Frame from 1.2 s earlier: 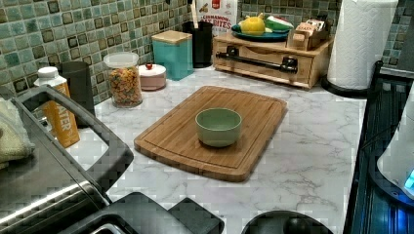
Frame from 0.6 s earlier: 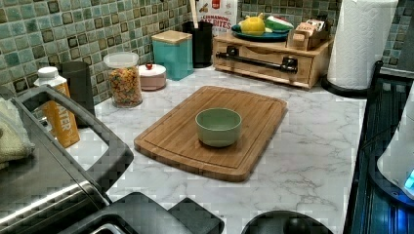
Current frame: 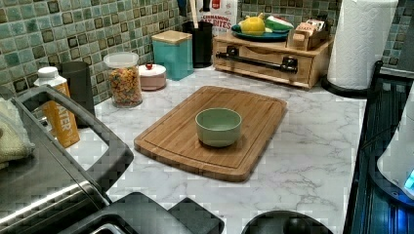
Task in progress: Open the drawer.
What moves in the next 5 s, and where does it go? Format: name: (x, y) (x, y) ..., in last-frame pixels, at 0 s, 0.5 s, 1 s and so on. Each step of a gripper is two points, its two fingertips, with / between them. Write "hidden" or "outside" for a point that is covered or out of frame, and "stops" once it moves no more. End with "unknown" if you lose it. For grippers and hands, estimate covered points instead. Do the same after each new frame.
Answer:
wooden drawer with black handle: (272, 57) (272, 57) (272, 57) (272, 57) (272, 57) (272, 57) (272, 57) (272, 57) (272, 57) (270, 58) (259, 65)
black robot gripper: (184, 16)/(206, 11) (209, 29)/(229, 18) (226, 34)/(245, 24) (230, 45)/(247, 33) (229, 55)/(245, 42) (230, 62)/(246, 50) (232, 68)/(249, 57) (235, 75)/(252, 65) (237, 81)/(254, 70) (234, 84)/(251, 73) (216, 94)/(235, 83)

